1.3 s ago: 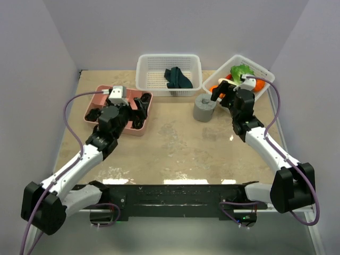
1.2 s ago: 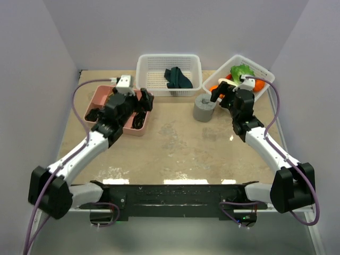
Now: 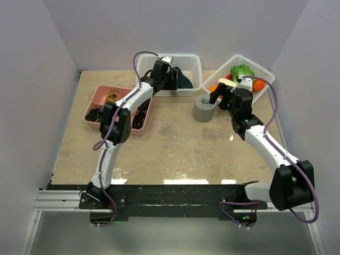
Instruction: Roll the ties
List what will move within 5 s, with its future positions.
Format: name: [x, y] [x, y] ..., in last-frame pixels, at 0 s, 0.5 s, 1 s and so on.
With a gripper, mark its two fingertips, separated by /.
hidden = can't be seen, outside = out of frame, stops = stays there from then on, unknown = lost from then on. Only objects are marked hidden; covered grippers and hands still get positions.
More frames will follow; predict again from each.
dark green tie: [178, 79] [177, 81] [176, 83] [174, 88] [167, 106] [164, 111] [161, 114] [159, 114] [159, 117] [164, 121] [191, 124]
robot's left gripper: [165, 85]/[177, 86] [170, 85]/[173, 85] [174, 65]/[177, 65] [160, 89]/[163, 92] [156, 128]/[158, 131] [153, 141]/[154, 145] [153, 145]/[154, 148] [150, 141]/[151, 144] [151, 146]/[152, 149] [149, 156]/[149, 159] [152, 147]/[152, 150]
robot's right gripper: [211, 93]/[228, 98] [211, 94]/[228, 98] [209, 95]/[226, 99] [194, 96]/[210, 98] [181, 107]/[197, 108] [172, 110]/[185, 114] [163, 101]/[173, 107] [164, 105]/[176, 110] [162, 101]/[174, 106] [158, 95]/[161, 97] [182, 82]/[182, 82]

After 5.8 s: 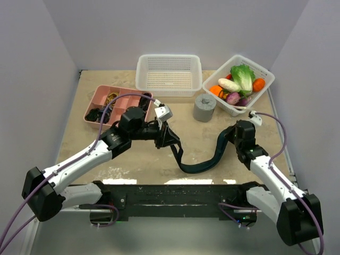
dark green tie: [208, 158] [205, 153] [204, 153] [205, 152] [206, 151] [209, 149] [214, 149] [214, 150] [214, 150] [214, 149] [215, 147]
robot's left gripper: [179, 139]/[180, 141] [165, 147]/[166, 149] [156, 152]/[157, 154] [150, 150]/[152, 151] [147, 146]/[149, 146] [147, 146]/[150, 146] [129, 151]/[145, 151] [148, 153]/[149, 153] [155, 168]/[155, 168] [154, 162]/[154, 162] [154, 155]/[155, 155]
robot's right gripper: [227, 129]/[228, 130] [220, 131]/[234, 140] [213, 140]/[229, 148] [198, 142]/[203, 142] [186, 154]/[186, 154] [195, 149]/[195, 149] [207, 150]/[207, 150] [191, 144]/[192, 144] [182, 140]/[182, 140] [178, 135]/[179, 135] [178, 134]/[178, 134]

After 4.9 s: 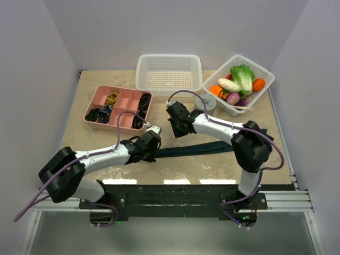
robot's left gripper: [153, 157]/[153, 157] [151, 138]/[158, 139] [130, 133]/[139, 130] [127, 153]/[134, 147] [130, 154]/[135, 150] [132, 152]/[135, 150] [135, 155]/[139, 152] [138, 153]/[139, 153] [137, 147]/[138, 146] [139, 146]/[140, 145] [142, 145]/[143, 145]
robot's right gripper: [178, 135]/[178, 134] [175, 131]/[175, 131] [166, 130]/[166, 130] [160, 134]/[160, 134] [159, 136]/[159, 136] [155, 139]/[155, 139] [150, 146]/[150, 146] [148, 149]/[148, 149] [146, 149]/[147, 149] [144, 149]/[144, 149] [143, 149]/[143, 149]

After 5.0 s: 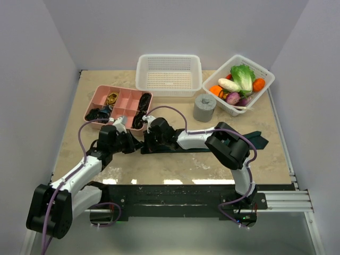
robot's left gripper: [142, 145]/[143, 145] [142, 146]/[143, 146] [141, 147]/[142, 146] [141, 146]/[142, 145] [146, 146]/[147, 146] [150, 147]/[151, 147] [152, 144]/[156, 143] [156, 145]/[157, 145] [158, 146]/[158, 145] [154, 143]/[156, 142] [140, 141]/[152, 138]
robot's right gripper: [143, 149]/[143, 149] [143, 150]/[143, 150] [144, 150]/[144, 150] [152, 145]/[153, 145] [159, 141]/[159, 141] [163, 144]/[163, 144] [164, 144]/[164, 144] [164, 144]/[164, 144] [163, 141]/[163, 141] [160, 141]/[160, 141] [159, 142]/[160, 142]

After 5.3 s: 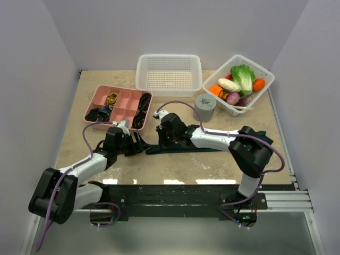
robot's left gripper: [139, 149]/[149, 146] [144, 148]/[151, 145] [148, 148]/[152, 146] [149, 148]/[149, 147] [144, 146]/[145, 145] [144, 143]/[145, 143] [146, 142]/[148, 142] [152, 141]/[153, 142] [151, 141]/[152, 141] [149, 138]/[150, 138] [153, 137]/[154, 138]
robot's right gripper: [159, 143]/[160, 142] [159, 146]/[159, 146] [159, 145]/[159, 145] [159, 145]/[159, 145] [158, 144]/[158, 144] [155, 143]/[156, 143] [152, 144]/[152, 144] [153, 147]/[153, 147] [155, 145]/[155, 145] [159, 140]/[159, 140] [165, 138]/[165, 138]

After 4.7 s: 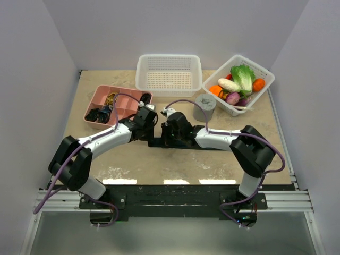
robot's left gripper: [151, 138]/[152, 138] [154, 137]/[155, 137] [157, 136]/[158, 136] [155, 136]/[156, 136] [158, 137]/[159, 137] [159, 139]/[160, 139] [160, 139]/[168, 142] [168, 140]/[176, 143] [167, 141]/[176, 143] [156, 131]/[166, 132] [152, 138]/[161, 138]
robot's right gripper: [161, 140]/[161, 140] [170, 135]/[170, 135] [175, 138]/[175, 138] [175, 141]/[175, 141] [180, 144]/[181, 144] [192, 133]/[192, 133] [193, 134]/[193, 134] [191, 134]/[192, 134] [189, 135]/[189, 135] [174, 133]/[174, 133] [166, 132]/[166, 132]

